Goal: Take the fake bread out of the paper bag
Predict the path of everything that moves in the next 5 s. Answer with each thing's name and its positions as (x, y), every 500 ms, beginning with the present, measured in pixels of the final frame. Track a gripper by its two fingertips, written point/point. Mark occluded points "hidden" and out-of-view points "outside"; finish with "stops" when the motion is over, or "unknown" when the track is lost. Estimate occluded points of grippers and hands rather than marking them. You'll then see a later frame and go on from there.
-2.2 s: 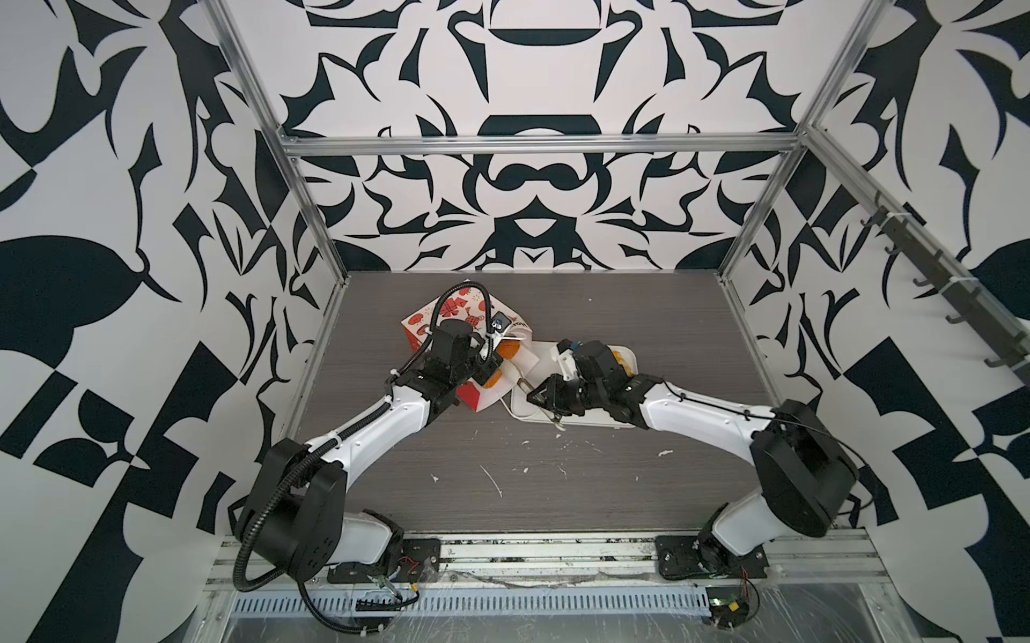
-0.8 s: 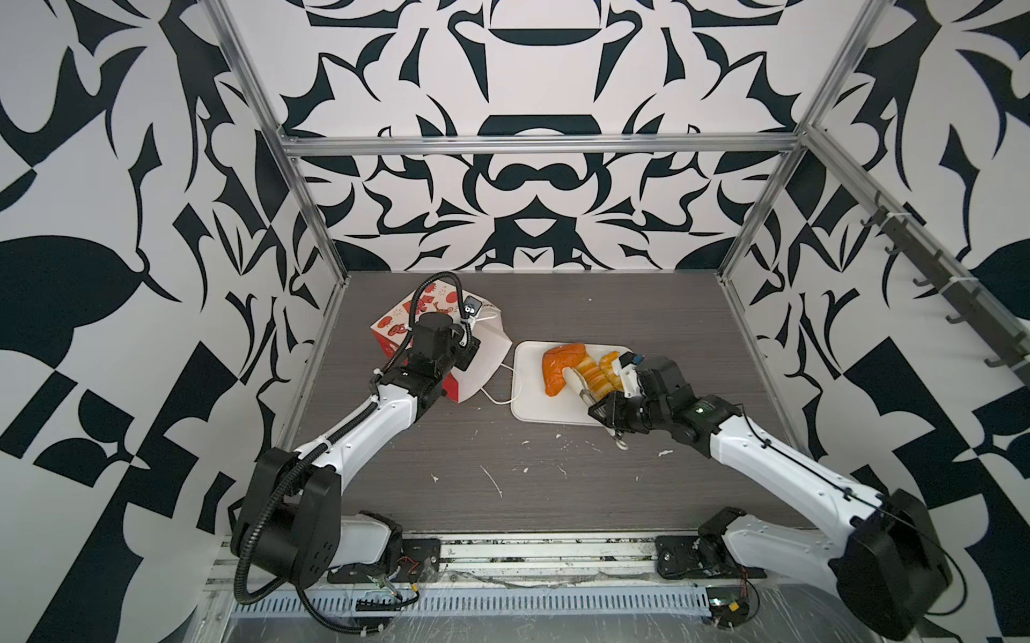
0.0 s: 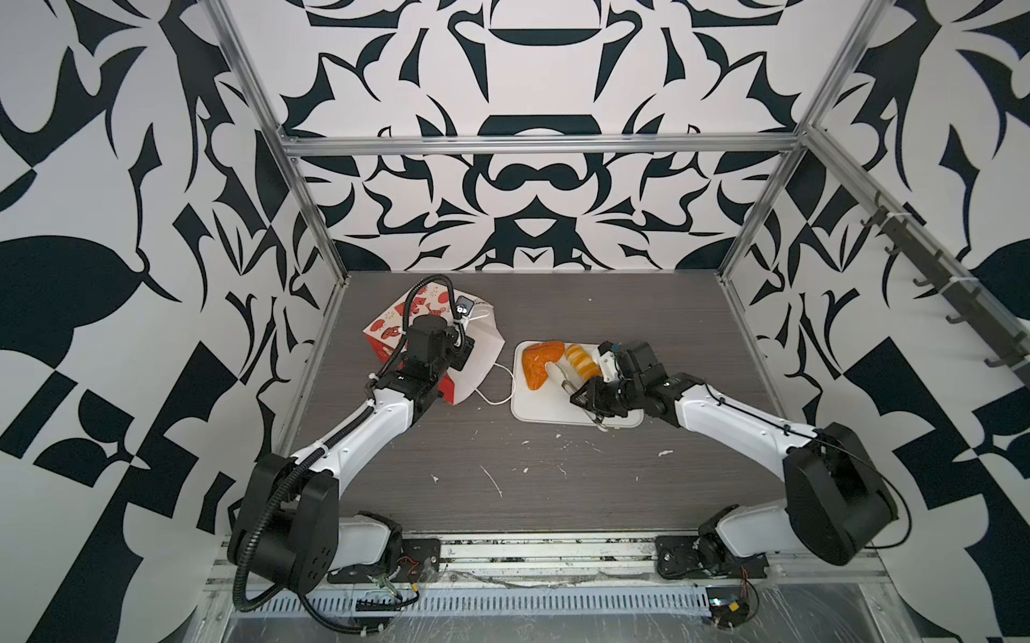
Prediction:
red-patterned paper bag: (435, 341) (435, 341) (436, 341) (441, 342) (446, 343) (451, 345) stops
white-tipped metal tongs: (575, 392) (573, 391) (585, 386) (565, 389) (526, 388) (499, 385) (488, 382) (482, 380) (480, 378) (482, 378) (494, 376)
robot's left gripper: (459, 326)/(460, 326) (459, 327)/(460, 328) (459, 327)/(460, 328) (464, 327)/(465, 328) (467, 331)/(468, 332) (472, 333)/(473, 334) stops
robot's right gripper: (572, 399)/(579, 401) (572, 397)/(584, 400) (587, 391)/(599, 394) (559, 398)/(569, 399) (518, 396)/(528, 394) (494, 394)/(507, 391) (485, 389)/(499, 387) (480, 385)/(494, 385) (478, 383)/(488, 385) (480, 383)/(486, 384) (491, 381)/(497, 382)

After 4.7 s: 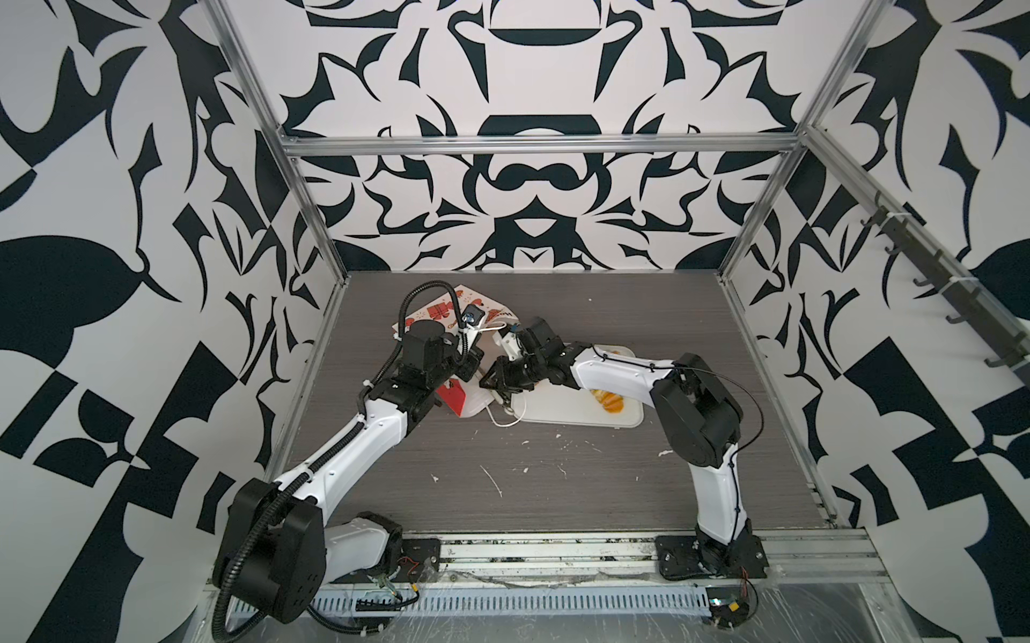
white-tipped metal tongs: (483, 378) (502, 375) (513, 378) (519, 378) (517, 378) (512, 381) (511, 383) (511, 383) (512, 383) (520, 380) (539, 382)
robot's right gripper: (481, 383)/(487, 384) (500, 382)/(506, 382) (514, 386)/(521, 386) (519, 386)/(532, 387) (517, 383)/(531, 385) (510, 389)/(523, 392) (507, 388)/(519, 392) (505, 389)/(515, 393) (508, 389)/(516, 392) (518, 385)/(525, 387) (538, 385)/(544, 387)

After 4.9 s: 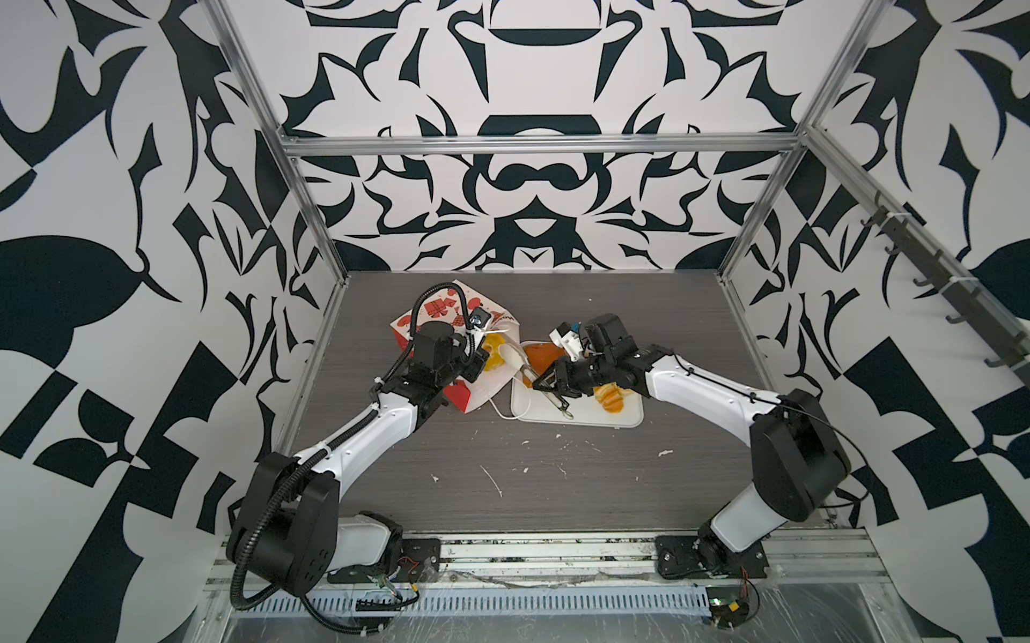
yellow ring-shaped bread: (489, 350) (515, 354) (556, 374) (584, 385) (598, 390) (594, 391) (585, 391) (571, 394) (562, 397) stops
white-tipped metal tongs: (534, 381) (568, 386) (608, 404) (632, 407) (640, 405) (628, 401) (609, 407) (588, 416) (576, 428) (566, 425) (561, 424)
robot's right gripper: (535, 385)/(541, 387) (568, 394)/(574, 395) (609, 414)/(617, 415) (631, 419)/(640, 419) (640, 416)/(651, 415) (627, 416)/(638, 412) (610, 417)/(621, 412) (579, 424)/(593, 418) (573, 443)/(586, 439) (560, 439)/(572, 435) (556, 429)/(568, 425)

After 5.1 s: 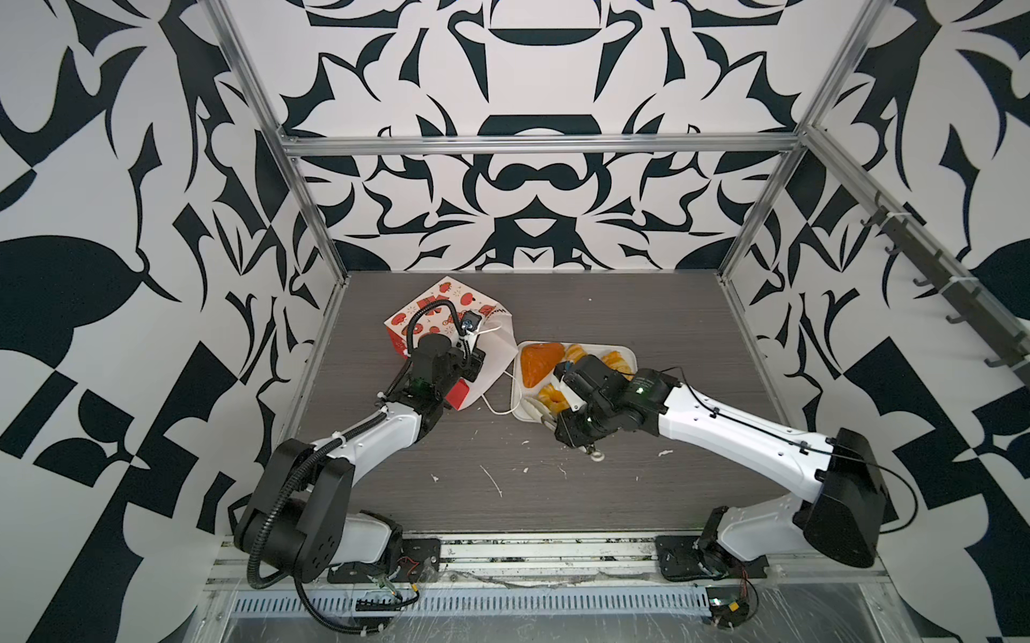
white-tipped metal tongs: (562, 426) (573, 434) (584, 426) (559, 407) (520, 387) (501, 372) (499, 366) (503, 364) (501, 362) (496, 360) (491, 356)
robot's left gripper: (477, 335)/(478, 335) (477, 335)/(478, 335) (477, 335)/(478, 335) (479, 336)/(479, 337) (481, 336)/(482, 336) (488, 332)/(489, 333) (492, 329)/(493, 330) (488, 332)/(489, 332) (493, 328)/(494, 329) stops
robot's right gripper: (557, 437)/(568, 432) (570, 443)/(581, 439) (581, 438)/(592, 435) (561, 418)/(571, 415) (512, 390)/(522, 387) (498, 382)/(508, 380) (488, 376)/(497, 374) (505, 374)/(514, 372) (498, 373)/(508, 371) (490, 366)/(504, 364) (484, 364)/(500, 362)

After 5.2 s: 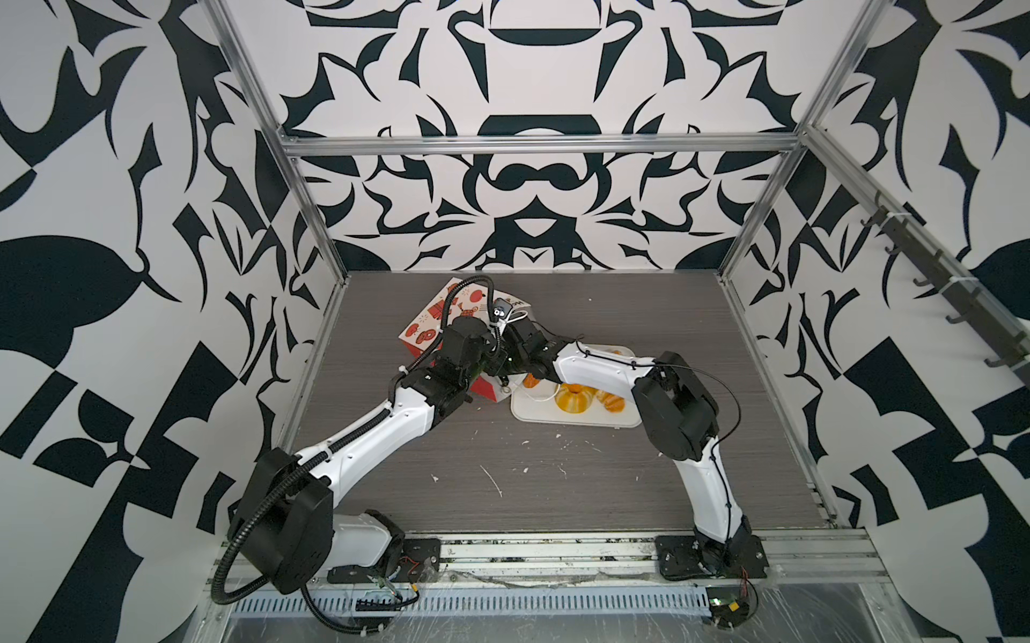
red-patterned paper bag: (465, 336) (464, 334) (465, 338) (468, 342) (468, 342) (467, 341) (466, 340) (461, 338) (448, 335) (416, 338) (398, 339)
small yellow ridged bun: hidden hidden hidden hidden hidden hidden hidden hidden (510, 352) (519, 358) (522, 382)
white-tipped metal tongs: (489, 354) (488, 354) (497, 361) (509, 368) (517, 372) (521, 377) (531, 387) (541, 394) (551, 400) (562, 409) (567, 428)
robot's left gripper: (499, 330)/(500, 331) (497, 330)/(498, 330) (497, 328)/(498, 329) (497, 330)/(498, 331) (497, 331)/(498, 331) (497, 330)/(498, 330) (495, 329)/(496, 329) (494, 329)/(495, 330) (477, 322)/(478, 322) (446, 321)/(447, 321) (419, 314)/(420, 315)
robot's right gripper: (482, 361)/(497, 360) (482, 359)/(492, 359) (493, 366)/(501, 365) (507, 375)/(514, 375) (514, 378)/(519, 379) (518, 379)/(522, 381) (527, 394)/(532, 396) (536, 399)/(540, 400) (549, 407)/(554, 408) (564, 419)/(568, 420) (567, 439)/(572, 440)

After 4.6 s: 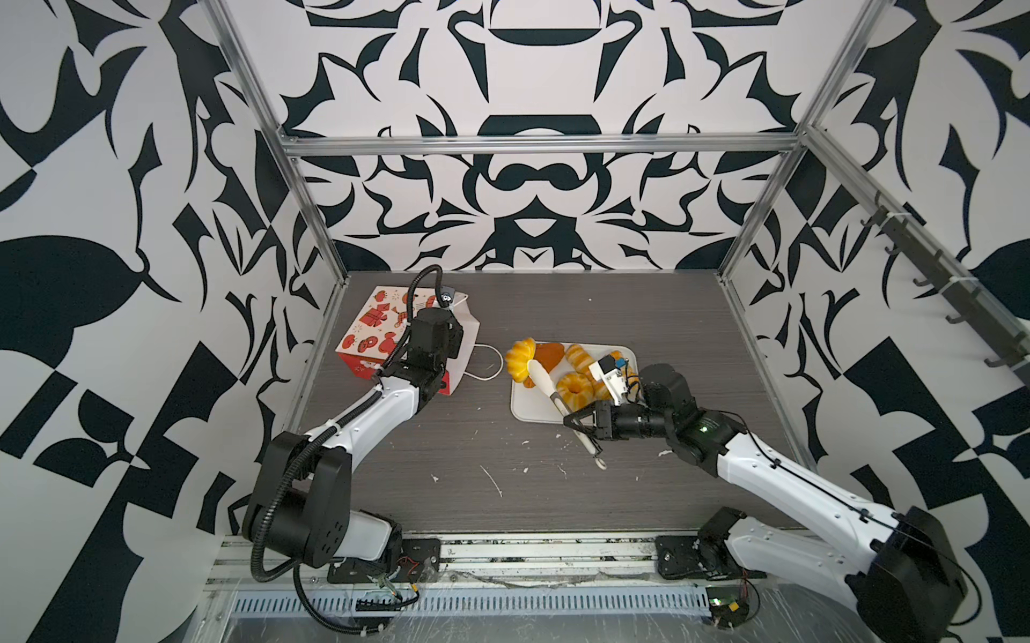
small yellow ridged bun: (521, 360) (523, 387) (532, 397) (541, 401) stops
white-tipped metal tongs: (565, 412) (568, 432) (576, 441) (585, 447) (593, 454) (591, 438) (588, 438) (585, 439) (583, 439) (588, 438) (593, 439)
robot's left gripper: (439, 319)/(440, 319) (419, 315)/(420, 315) (420, 318)/(421, 318) stops
robot's right gripper: (565, 421)/(569, 421) (566, 441)/(570, 443) (573, 447)/(579, 449) (584, 454)/(590, 456) (592, 462)/(601, 464) (593, 441)/(599, 441) (588, 444)/(594, 445) (586, 447)/(591, 447) (584, 447)/(590, 447) (588, 445)/(593, 445) (594, 446)/(600, 446)

